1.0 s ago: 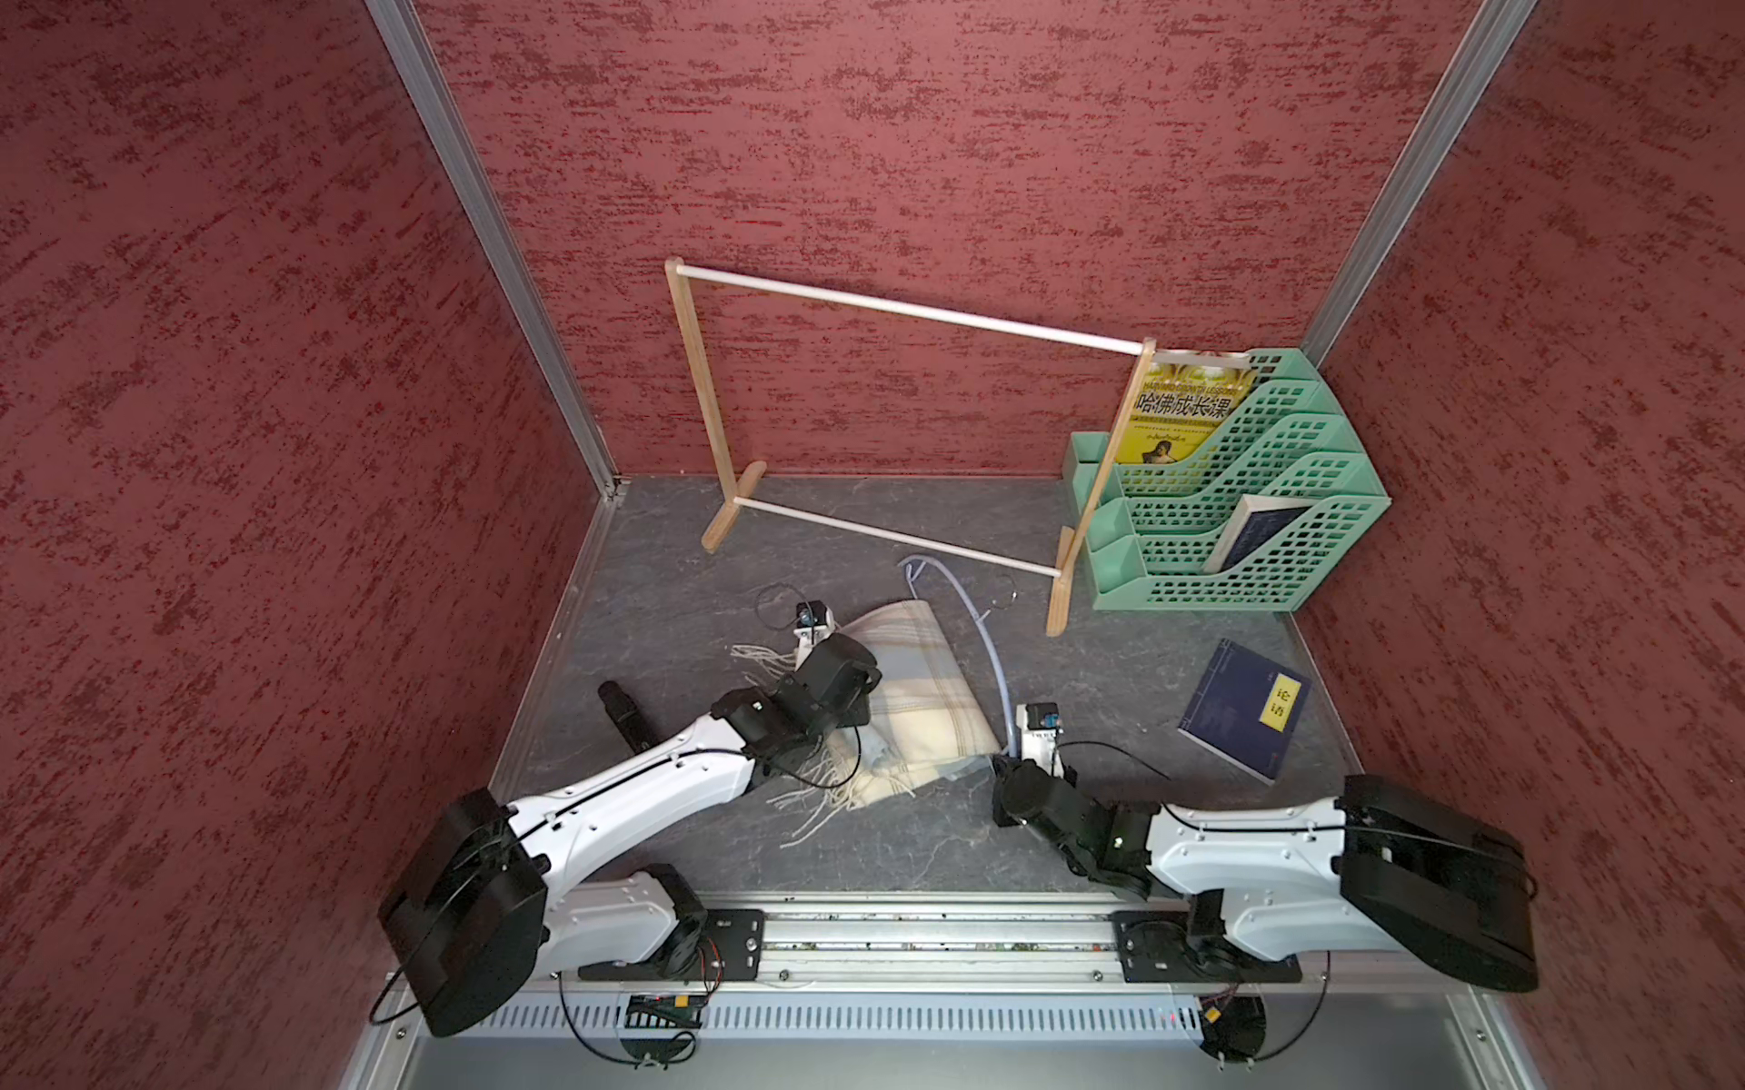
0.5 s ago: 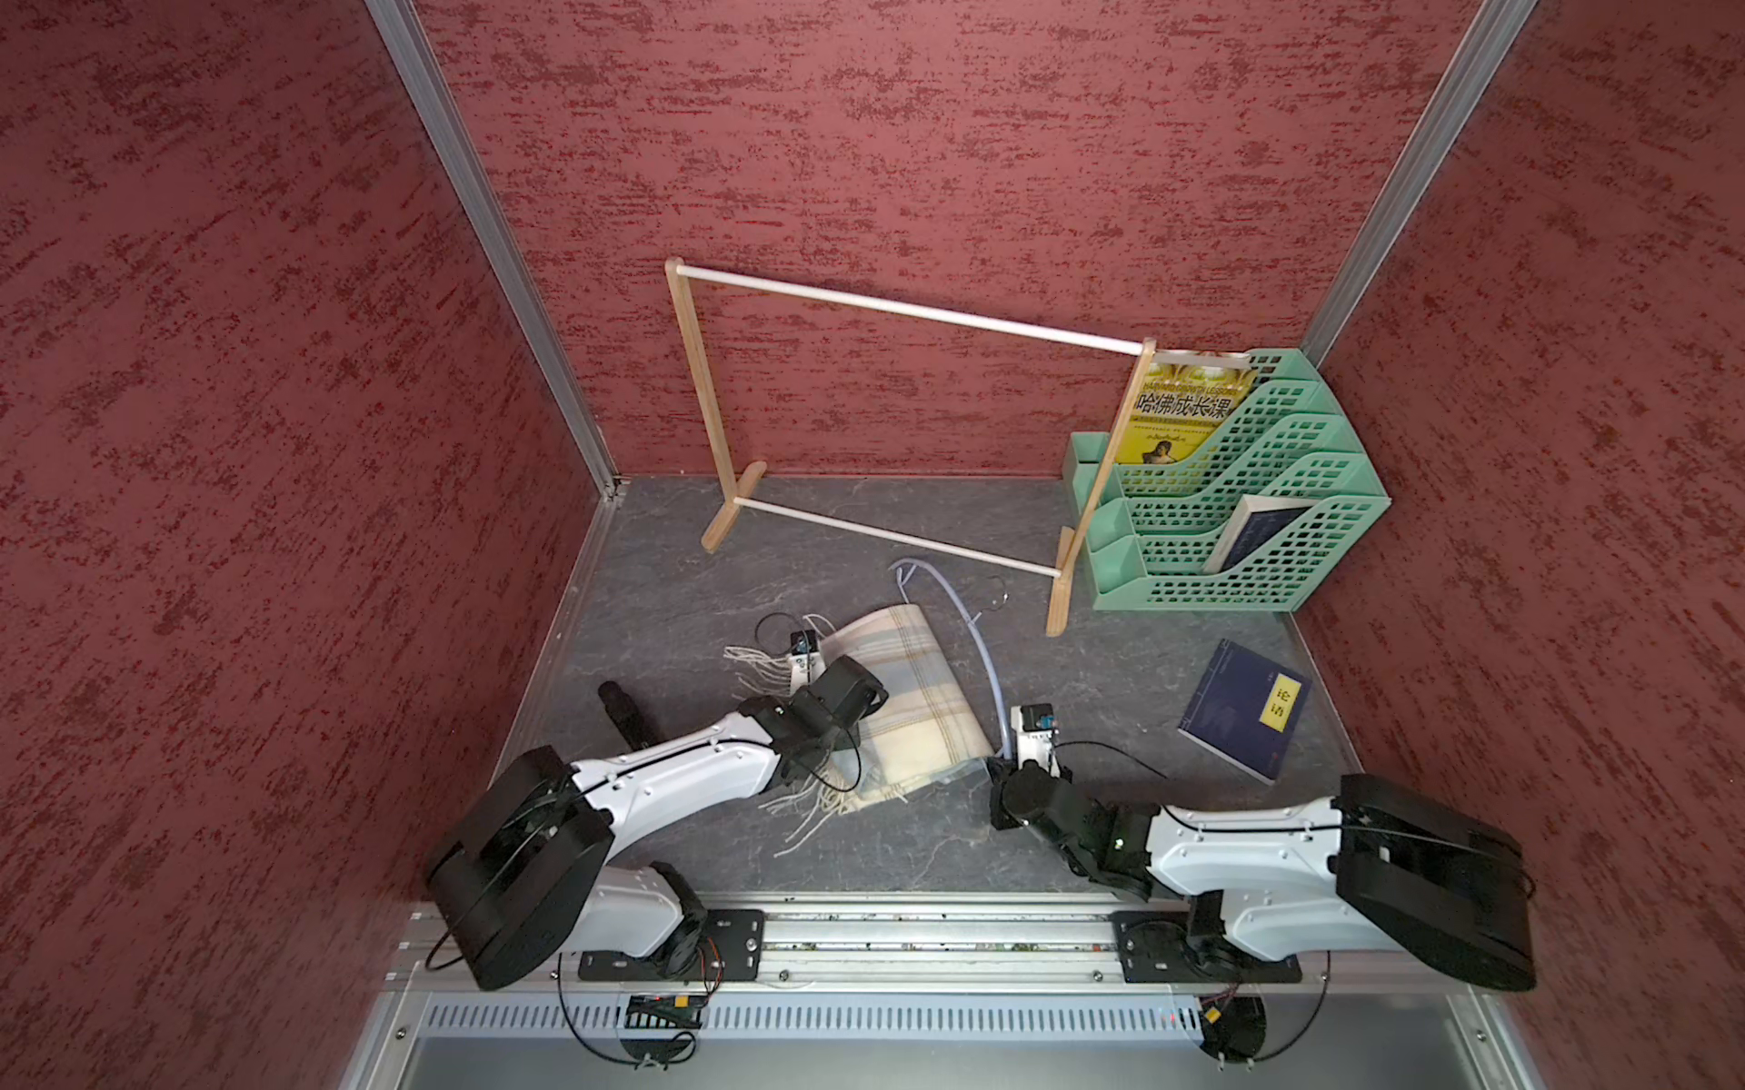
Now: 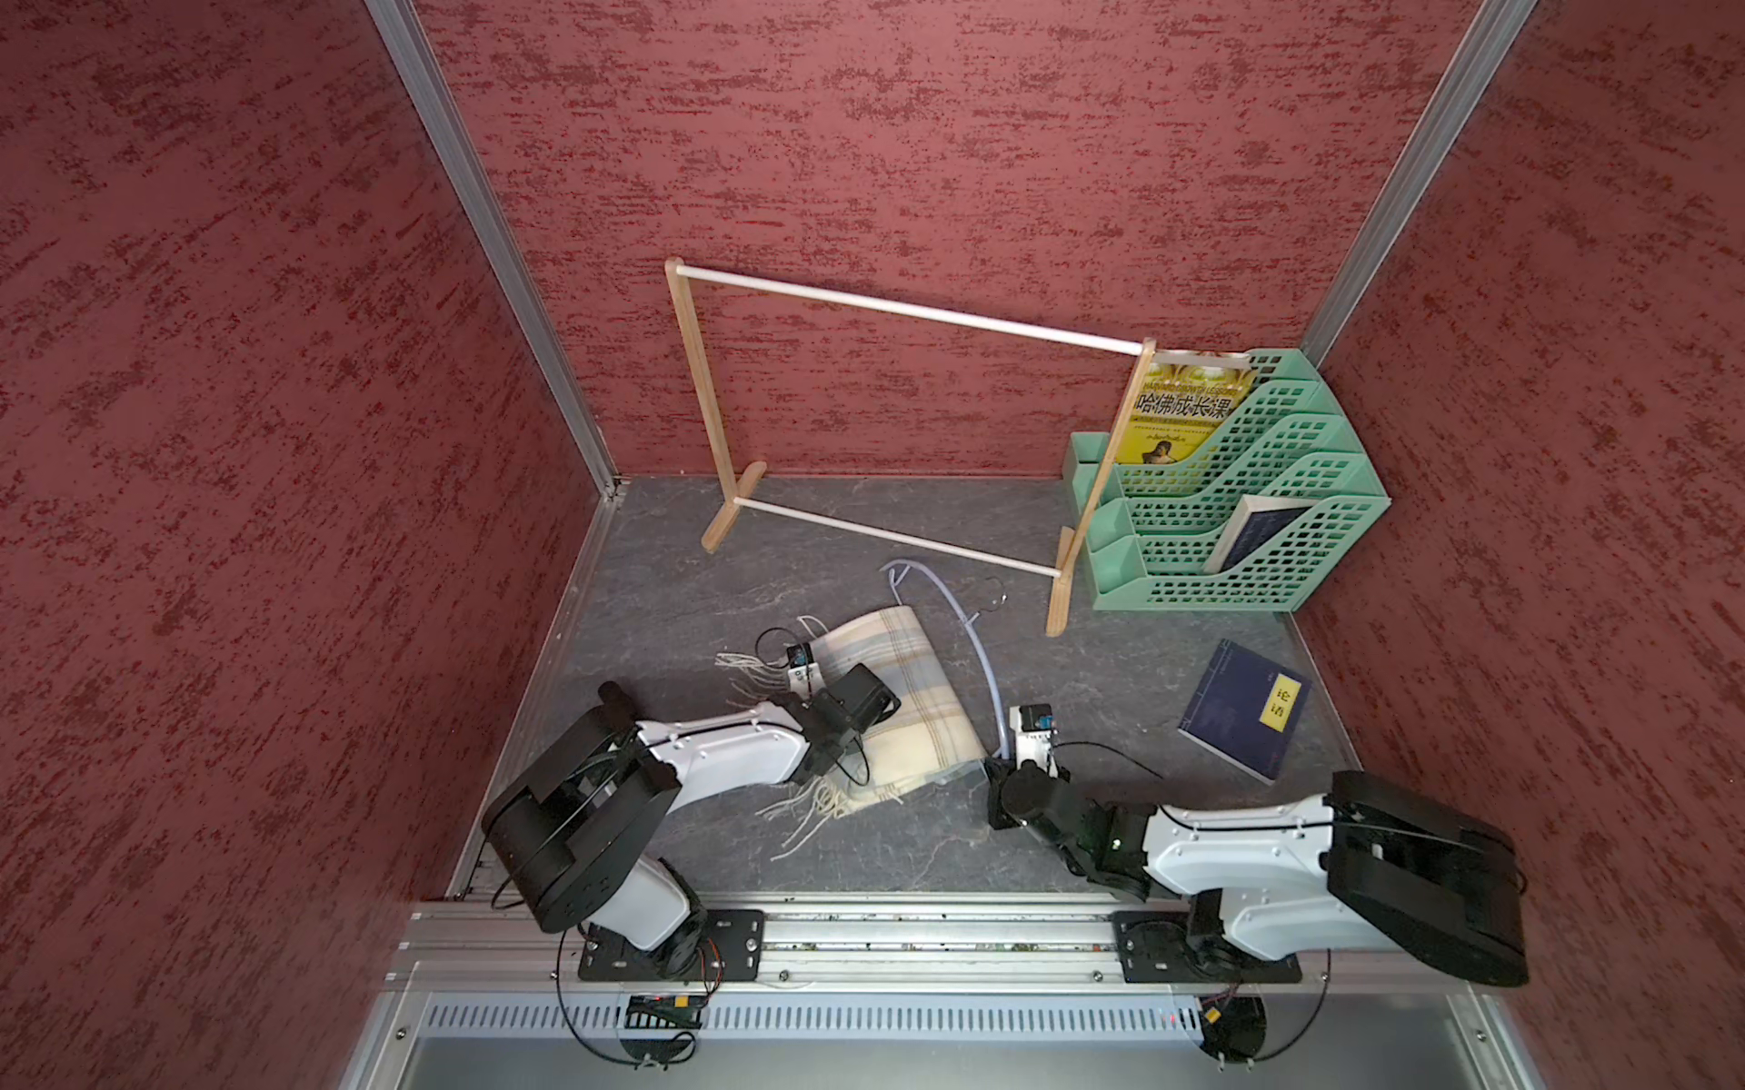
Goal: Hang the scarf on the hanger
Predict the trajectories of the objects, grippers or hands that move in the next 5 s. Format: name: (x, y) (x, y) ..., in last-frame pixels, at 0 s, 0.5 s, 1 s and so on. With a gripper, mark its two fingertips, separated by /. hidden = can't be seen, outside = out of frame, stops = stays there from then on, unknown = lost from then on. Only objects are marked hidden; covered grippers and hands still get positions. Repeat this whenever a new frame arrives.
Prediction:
beige plaid scarf: (881, 711) (919, 704) (938, 697) (948, 683) (958, 637) (967, 620) (971, 613) (987, 584) (977, 532) (955, 517) (962, 521)
light blue hanger: (952, 657) (992, 643) (1003, 627) (999, 603) (1000, 557) (1003, 543) (1006, 536) (1017, 507) (1000, 447) (979, 426) (978, 431)
robot's left gripper: (816, 729)/(818, 729) (846, 726)/(848, 725) (867, 728)/(868, 728) (877, 721)/(879, 720) (897, 676)/(899, 675) (915, 670)/(918, 670) (914, 672)/(931, 670) (877, 683)/(933, 679) (810, 640)/(871, 631) stops
robot's right gripper: (988, 761)/(995, 761) (1034, 750)/(1040, 749) (1051, 724)/(1058, 723) (1050, 687)/(1057, 685) (1041, 636)/(1049, 635) (1045, 624)/(1054, 623) (1045, 624)/(1053, 623) (1052, 604)/(1061, 604) (1031, 523)/(1040, 522) (1007, 483)/(1015, 482) (1004, 492)/(1013, 492)

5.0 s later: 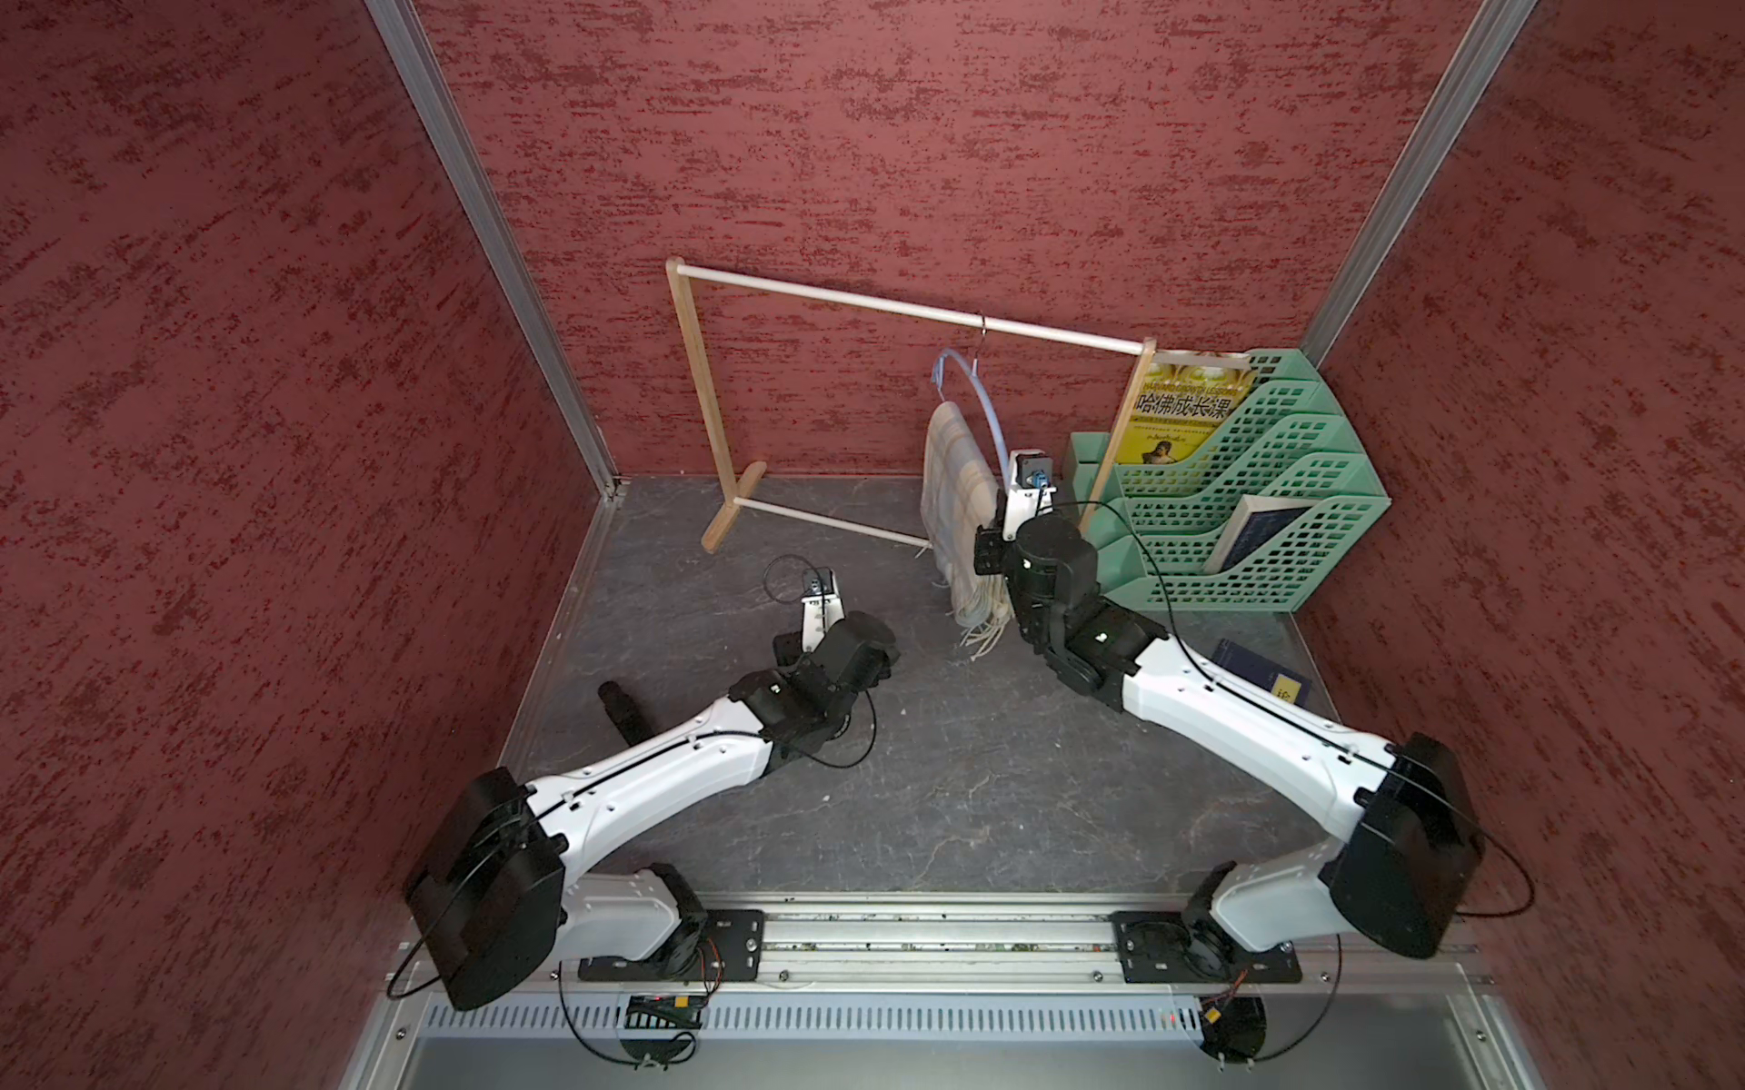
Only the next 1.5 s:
robot's left gripper: (807, 633)/(870, 626) (800, 628)/(870, 623) (639, 596)/(715, 567) (664, 642)/(728, 629)
robot's right gripper: (1005, 491)/(1013, 491) (970, 540)/(1042, 536) (1110, 605)/(1184, 610) (1125, 611)/(1191, 619)

